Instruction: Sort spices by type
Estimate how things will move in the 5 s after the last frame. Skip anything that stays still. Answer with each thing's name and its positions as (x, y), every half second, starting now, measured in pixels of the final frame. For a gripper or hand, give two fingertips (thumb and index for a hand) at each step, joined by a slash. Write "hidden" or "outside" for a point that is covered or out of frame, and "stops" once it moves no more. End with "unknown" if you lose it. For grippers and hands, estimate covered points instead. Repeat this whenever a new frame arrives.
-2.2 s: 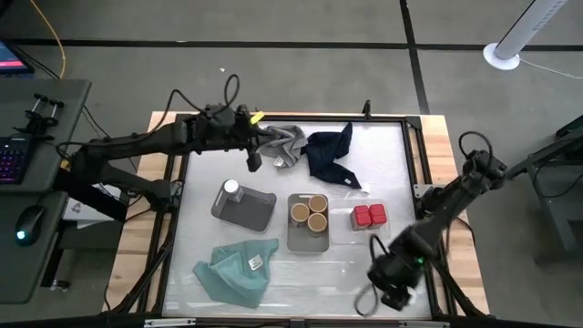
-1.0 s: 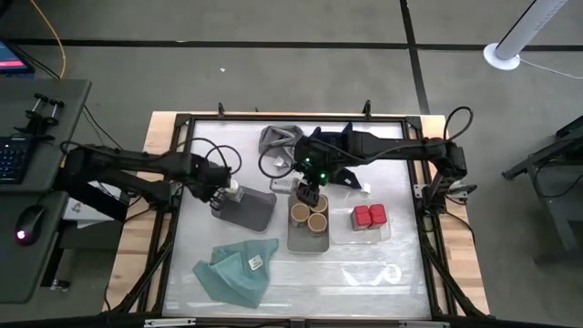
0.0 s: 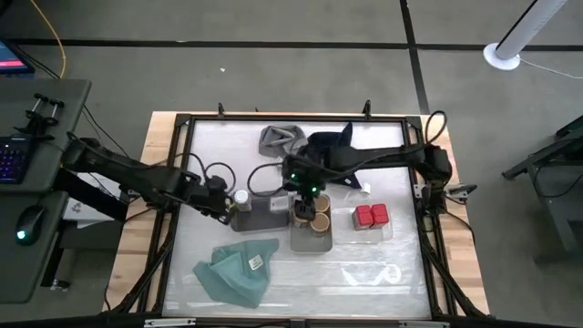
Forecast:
white-capped spice jar: (282, 203) (279, 202) (275, 200) (274, 200) (276, 201) hidden (279, 205) (280, 206) (280, 206) (277, 205) (270, 205)
robot's left gripper: (227, 213)/(227, 213) (229, 194)/(229, 194) (233, 189)/(233, 189) (256, 202)/(256, 202) (267, 202)/(267, 202) (274, 202)/(274, 202) (268, 195)/(268, 195) (237, 170)/(237, 170) (218, 167)/(218, 167) (220, 191)/(220, 191) (228, 216)/(228, 216)
robot's right gripper: (296, 208)/(297, 197) (289, 210)/(292, 200) (286, 207)/(289, 198) (283, 207)/(287, 198) (283, 207)/(287, 198) (283, 205)/(287, 194) (282, 201)/(284, 188) (286, 193)/(286, 192) (293, 199)/(293, 199) (287, 206)/(287, 206) (278, 208)/(278, 208)

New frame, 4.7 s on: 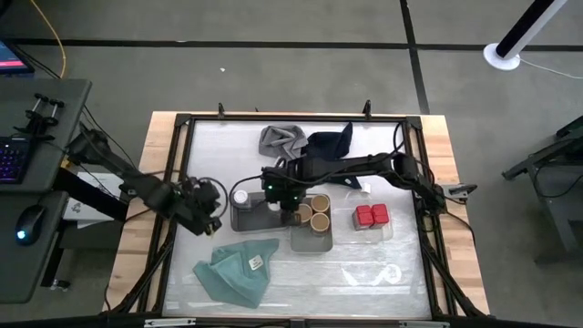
white-capped spice jar: (276, 204) (266, 206) (260, 205) (256, 201) (256, 198) stops
robot's left gripper: (220, 204)/(220, 204) (231, 218)/(231, 218) (233, 218)/(233, 218) (234, 218)/(234, 218) (236, 209)/(236, 209) (230, 213)/(230, 213) (226, 196)/(226, 196) (236, 158)/(236, 158) (227, 152)/(227, 152) (219, 149)/(219, 149) (224, 158)/(224, 158)
robot's right gripper: (284, 208)/(284, 208) (272, 208)/(272, 208) (263, 205)/(263, 205) (264, 196)/(264, 196) (264, 196)/(264, 196) (267, 195)/(267, 195) (283, 176)/(283, 176) (299, 159)/(299, 159) (331, 153)/(331, 153) (355, 142)/(355, 142) (360, 172)/(360, 172)

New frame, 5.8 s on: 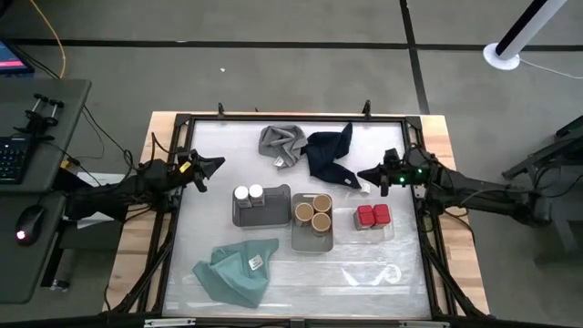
robot's left gripper: (225, 159)/(225, 159) (225, 160)/(225, 160) (226, 163)/(226, 163) (228, 168)/(228, 168) (227, 166)/(227, 166) (227, 166)/(227, 166) (228, 169)/(228, 169) (228, 169)/(228, 169) (230, 184)/(230, 184) stops
robot's right gripper: (357, 173)/(357, 173) (357, 179)/(357, 179) (358, 179)/(358, 179) (357, 200)/(357, 200) (356, 195)/(356, 195) (364, 191)/(364, 191) stops

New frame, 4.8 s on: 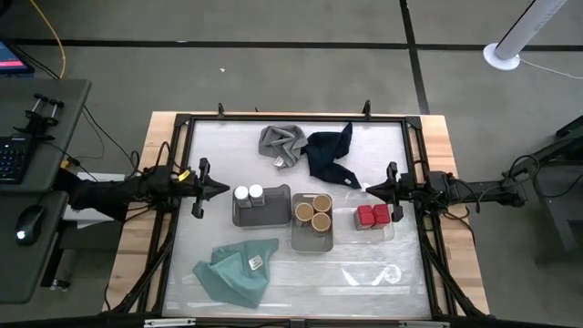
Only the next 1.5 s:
human hand: outside outside (1, 236)/(14, 223) (5, 231)/(21, 210)

